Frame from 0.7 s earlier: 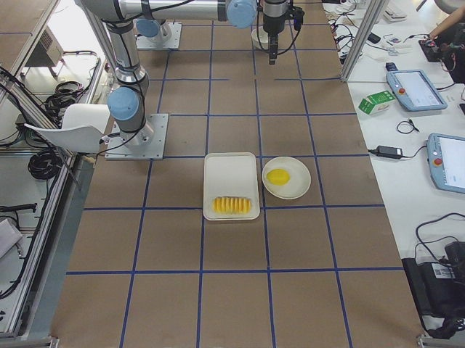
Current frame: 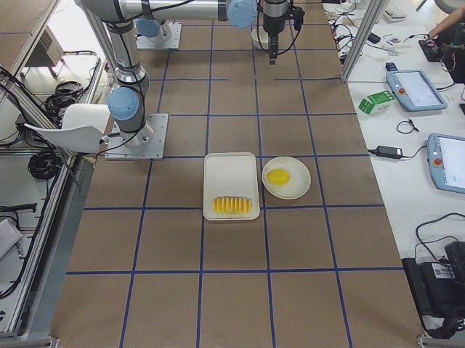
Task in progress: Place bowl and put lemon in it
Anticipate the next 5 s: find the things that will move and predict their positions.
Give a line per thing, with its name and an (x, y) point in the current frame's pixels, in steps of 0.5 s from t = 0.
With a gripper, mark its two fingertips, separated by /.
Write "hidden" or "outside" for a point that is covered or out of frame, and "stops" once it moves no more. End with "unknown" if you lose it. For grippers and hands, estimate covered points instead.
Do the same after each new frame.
white bowl: (264, 38) (264, 38) (264, 38) (264, 38) hidden hidden (264, 38) (266, 41) (267, 43) (269, 45) (260, 60)
yellow lemon: (278, 176) (278, 176) (278, 176) (278, 176) (278, 176) (278, 176) (278, 176) (278, 175) (279, 174) (280, 173) (274, 123)
right gripper: (272, 65)/(272, 59) (275, 79)/(275, 74) (278, 94)/(278, 88) (280, 113)/(281, 106) (281, 140)/(282, 133) (285, 161)/(284, 154) (289, 183)/(286, 175) (287, 183)/(285, 174) (285, 182)/(283, 172) (283, 181)/(282, 171) (276, 132)/(275, 122)

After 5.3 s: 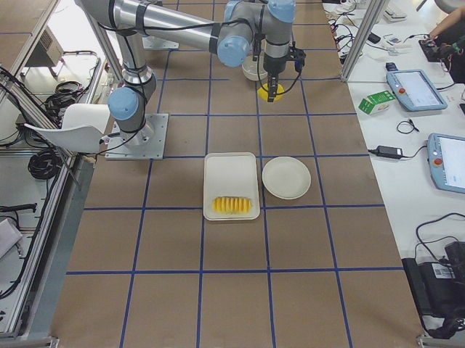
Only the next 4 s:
yellow lemon: (270, 92) (267, 76) (263, 61) (260, 62) (257, 67) stops
right gripper: (271, 101)/(271, 91) (267, 84)/(267, 76) (263, 68)/(263, 60) (261, 68)/(261, 61) (259, 72)/(259, 65) (257, 71)/(257, 64) (256, 61)/(256, 56) (252, 56)/(252, 51) (245, 57)/(245, 52)

